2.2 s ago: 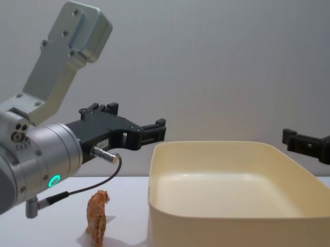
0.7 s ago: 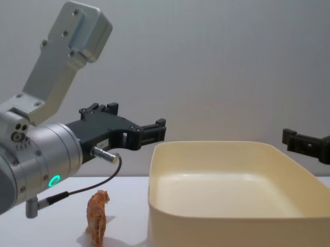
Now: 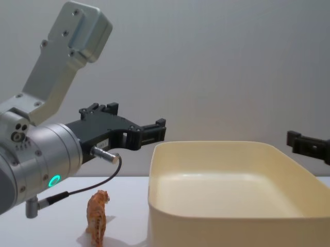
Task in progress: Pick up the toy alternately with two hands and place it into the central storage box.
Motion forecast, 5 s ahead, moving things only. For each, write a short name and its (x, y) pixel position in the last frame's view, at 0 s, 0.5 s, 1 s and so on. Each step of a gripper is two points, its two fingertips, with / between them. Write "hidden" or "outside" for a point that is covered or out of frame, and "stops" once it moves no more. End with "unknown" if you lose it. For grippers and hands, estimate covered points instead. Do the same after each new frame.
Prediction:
yellow toy sheep: hidden hidden hidden hidden hidden hidden hidden (324, 104) (299, 120) (262, 181) (244, 201)
right gripper: (290, 138)/(329, 127) (318, 143)/(329, 131) outside outside outside outside outside outside (290, 105)/(305, 99) (259, 130)/(286, 122) (255, 133)/(290, 122)

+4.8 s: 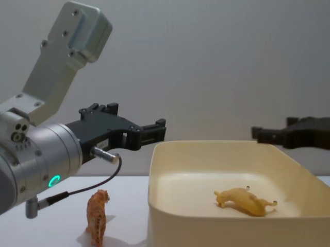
black toy animal: hidden hidden hidden hidden hidden hidden hidden (329, 125) (315, 123) (293, 121) (278, 140)
right gripper: (255, 133)/(290, 122) outside outside outside outside outside outside outside outside outside (264, 123)/(281, 117)

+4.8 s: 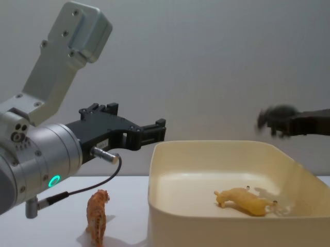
orange toy tiger: (97, 216) (97, 216) (97, 216) (97, 216) (97, 216) (97, 216) (98, 215) (105, 211) (106, 199) (109, 170) (136, 151)
black toy animal: (279, 119) (276, 171) (273, 214) stops
left gripper: (113, 108)/(161, 125) (113, 108)/(161, 125) (108, 112)/(157, 129) (77, 137)/(129, 152) (62, 182)/(115, 193) (78, 201)/(127, 211) (83, 213)/(122, 221) (94, 220)/(114, 225) (95, 210)/(109, 215) (97, 180)/(112, 185) (124, 160)/(137, 167)
right gripper: (270, 123)/(280, 118) (256, 123)/(281, 116) (246, 123)/(282, 115) stops

